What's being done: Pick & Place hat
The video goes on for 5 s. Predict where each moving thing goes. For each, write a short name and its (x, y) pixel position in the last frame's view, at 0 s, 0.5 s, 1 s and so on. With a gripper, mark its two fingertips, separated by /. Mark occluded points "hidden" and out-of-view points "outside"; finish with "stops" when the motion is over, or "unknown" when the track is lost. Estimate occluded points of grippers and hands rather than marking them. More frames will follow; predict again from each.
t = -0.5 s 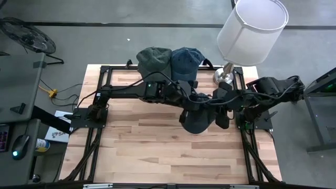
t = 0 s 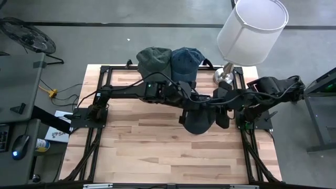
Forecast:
dark navy baseball cap: (200, 113) (196, 97) (193, 80) (190, 66) (188, 61) (188, 62) (187, 64) (187, 65) stops
robot's left gripper: (203, 107)/(203, 107) (200, 95)/(200, 95) (191, 73)/(191, 73) (189, 50)/(189, 50) (185, 43)/(185, 43) (189, 48)/(189, 48) (187, 50)/(187, 50) (186, 52)/(186, 52) (182, 47)/(185, 51) (173, 35)/(178, 40) (164, 51)/(167, 58)
robot's right gripper: (206, 110)/(207, 105) (211, 102)/(212, 97) (213, 97)/(215, 92) (216, 98)/(217, 94) (214, 100)/(216, 96) (214, 99)/(216, 94) (214, 99)/(216, 94) (214, 98)/(216, 94) (214, 98)/(216, 94) (214, 98)/(216, 94) (217, 93)/(219, 88)

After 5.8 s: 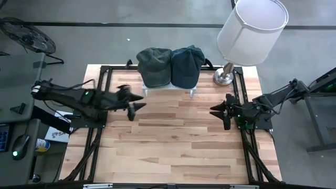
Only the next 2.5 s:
robot's left gripper: (145, 98)/(147, 103) (137, 102)/(139, 106) (136, 100)/(137, 104) (132, 94)/(133, 99) stops
robot's right gripper: (210, 112)/(210, 108) (208, 109)/(209, 106) (208, 106)/(209, 104) (210, 100)/(210, 98) (211, 97)/(211, 95) (211, 97)/(211, 95)

